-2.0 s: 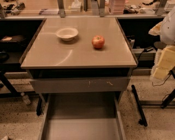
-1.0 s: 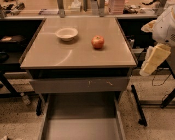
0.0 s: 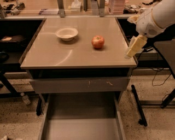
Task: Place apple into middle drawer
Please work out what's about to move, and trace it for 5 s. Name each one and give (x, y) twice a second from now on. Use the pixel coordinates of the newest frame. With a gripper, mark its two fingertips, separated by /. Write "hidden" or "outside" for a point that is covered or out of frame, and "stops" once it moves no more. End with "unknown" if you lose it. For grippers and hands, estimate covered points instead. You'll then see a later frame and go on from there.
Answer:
yellow two-finger gripper: (126, 58)/(127, 20) (120, 57)/(124, 22) (115, 56)/(121, 24) (108, 54)/(116, 26) (102, 52)/(109, 29) (99, 52)/(106, 32) (97, 51)/(103, 34) (97, 48)/(100, 37) stops

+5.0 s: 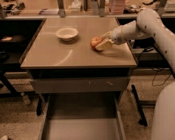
red apple: (97, 43) (101, 49) (110, 58) (117, 76) (119, 97) (114, 109) (110, 112) (100, 121) (93, 123) (90, 121) (90, 121)
yellow two-finger gripper: (96, 48)/(99, 38) (101, 54)/(104, 42) (110, 65)/(113, 50) (118, 85)/(120, 67) (120, 107)/(122, 88) (114, 119)/(116, 101) (111, 121)/(113, 104) (100, 128)/(103, 113) (92, 130)/(95, 117) (90, 128)/(93, 116) (90, 128)/(92, 116)

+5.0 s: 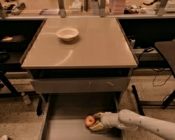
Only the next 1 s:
yellow two-finger gripper: (90, 128)/(92, 116) (90, 127)/(93, 115) (90, 125)/(95, 113)

